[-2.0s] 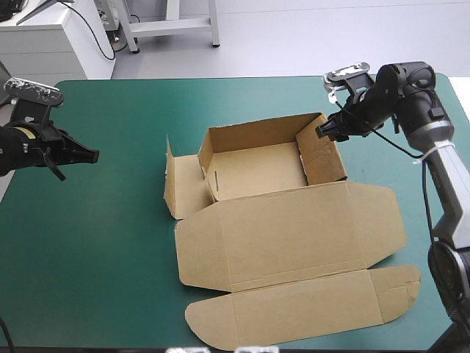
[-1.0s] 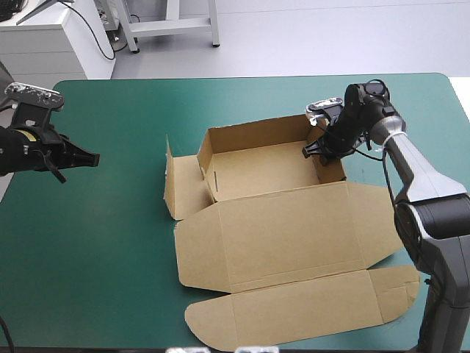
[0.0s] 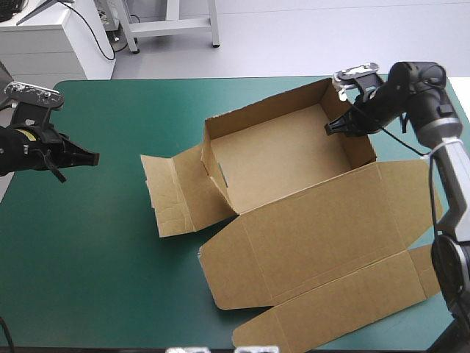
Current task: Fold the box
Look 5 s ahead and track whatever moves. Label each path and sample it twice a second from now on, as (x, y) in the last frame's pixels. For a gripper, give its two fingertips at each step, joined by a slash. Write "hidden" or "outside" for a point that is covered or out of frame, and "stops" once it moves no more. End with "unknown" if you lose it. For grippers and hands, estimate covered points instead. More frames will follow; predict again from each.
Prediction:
brown cardboard box: (305, 214) (312, 197) (311, 186) (308, 186) (308, 179) (300, 171) (295, 170) (288, 165) (280, 158) (269, 162) (270, 162)
left gripper: (66, 138)/(69, 140) (93, 137)/(95, 140) (138, 139)/(140, 142) (196, 136)/(196, 139) (217, 127)/(217, 130) (217, 115)/(217, 119) (216, 107)/(216, 111) (218, 106)/(219, 111) (220, 107)/(221, 112) (202, 107)/(215, 105) (195, 106)/(201, 106)
right gripper: (346, 131)/(351, 129) (373, 119)/(378, 117) (386, 111)/(391, 109) (377, 111)/(382, 109) (372, 109)/(377, 108) (360, 103)/(365, 102) (352, 101)/(357, 100) (348, 100)/(353, 99) (341, 98)/(346, 98) (331, 98)/(337, 98) (333, 100)/(338, 100)

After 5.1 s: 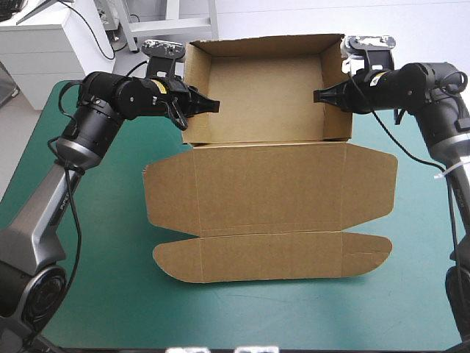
brown cardboard box: (270, 162) (275, 194) (264, 232) (255, 235) (258, 234) (266, 233) (266, 233) (266, 232) (266, 232) (269, 234) (275, 236)
left gripper: (194, 105)/(198, 106) (201, 129)/(205, 130) (198, 162)/(203, 163) (193, 165)/(198, 166) (193, 165)/(203, 169) (189, 167)/(222, 180) (178, 150)/(205, 160) (167, 133)/(189, 140) (121, 116)/(143, 119) (91, 144)/(116, 148) (81, 197)/(107, 206)
right gripper: (333, 101)/(339, 101) (332, 126)/(338, 126) (315, 162)/(320, 162) (309, 168)/(314, 168) (306, 170)/(316, 167) (294, 176)/(325, 166) (303, 164)/(332, 154) (313, 153)/(339, 143) (314, 150)/(340, 140) (313, 153)/(333, 145) (312, 156)/(325, 151)

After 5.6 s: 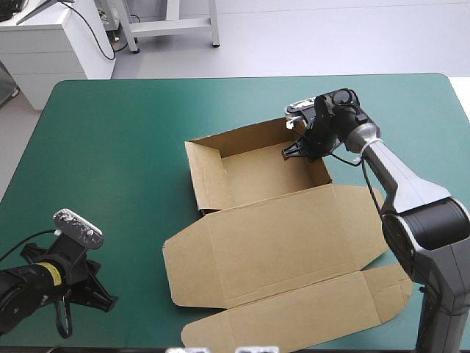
brown cardboard box: (281, 239) (333, 210) (411, 191) (416, 199) stops
left gripper: (70, 256)/(98, 271) (70, 256)/(98, 271) (68, 254)/(95, 269) (67, 254)/(93, 268) (67, 254)/(93, 268) (67, 253)/(94, 267) (80, 242)/(107, 257) (93, 247)/(120, 261) (98, 266)/(125, 282) (99, 279)/(126, 295) (98, 285)/(125, 301)
right gripper: (311, 160)/(316, 158) (359, 127)/(364, 125) outside outside outside outside (415, 126)/(444, 121) (394, 197)/(424, 190) (388, 257)/(419, 249) (383, 284)/(414, 275) (382, 288)/(412, 279)

